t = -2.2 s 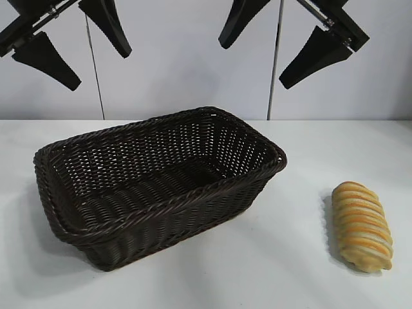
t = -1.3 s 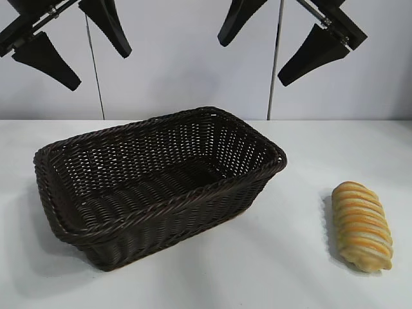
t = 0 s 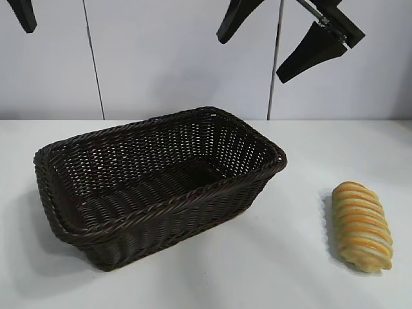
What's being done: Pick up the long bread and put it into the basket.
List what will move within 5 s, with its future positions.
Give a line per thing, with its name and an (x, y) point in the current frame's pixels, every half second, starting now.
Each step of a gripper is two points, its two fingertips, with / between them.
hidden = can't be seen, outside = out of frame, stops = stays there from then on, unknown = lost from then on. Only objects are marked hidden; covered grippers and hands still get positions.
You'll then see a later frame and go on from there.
dark wicker basket: (158, 187) (158, 187) (158, 187) (158, 187) (155, 188) (150, 154) (139, 125) (135, 146) (135, 164) (135, 178) (135, 178)
left gripper: (0, 49)/(31, 30) (0, 112)/(41, 92) (0, 168)/(59, 144) (16, 208)/(77, 179) (42, 214)/(70, 206) (48, 164)/(63, 160) (44, 130)/(57, 125) (44, 151)/(65, 144) (43, 166)/(78, 155) (34, 157)/(82, 143) (5, 86)/(60, 72)

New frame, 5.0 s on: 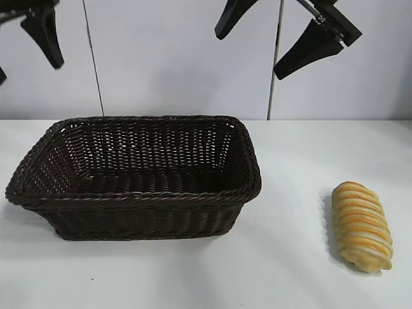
right gripper: (219, 36)/(277, 76) (219, 36)/(277, 76) (219, 36)/(277, 76) (219, 36)/(277, 76) (219, 36)/(277, 76) (219, 36)/(278, 76) outside (311, 12)/(382, 17) (321, 81)/(394, 81) (324, 166)/(396, 161) (324, 197)/(392, 189)

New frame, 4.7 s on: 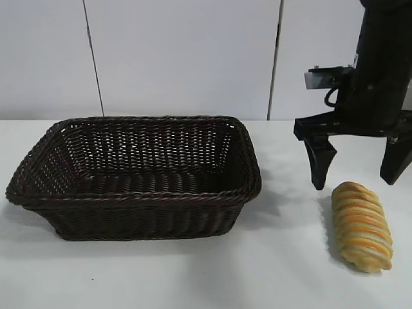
long striped bread: (362, 227) (362, 227) (362, 228) (375, 119) (332, 69) (256, 64) (180, 59) (162, 139) (151, 158) (141, 167) (132, 177)
right gripper: (319, 188)/(388, 182) (327, 204)/(394, 195) (342, 221)/(378, 214) (364, 116)/(389, 111) (323, 67)/(347, 61) (246, 63)/(270, 56) (170, 59)/(194, 52) (154, 134)/(174, 129) (138, 156)/(178, 145) outside outside

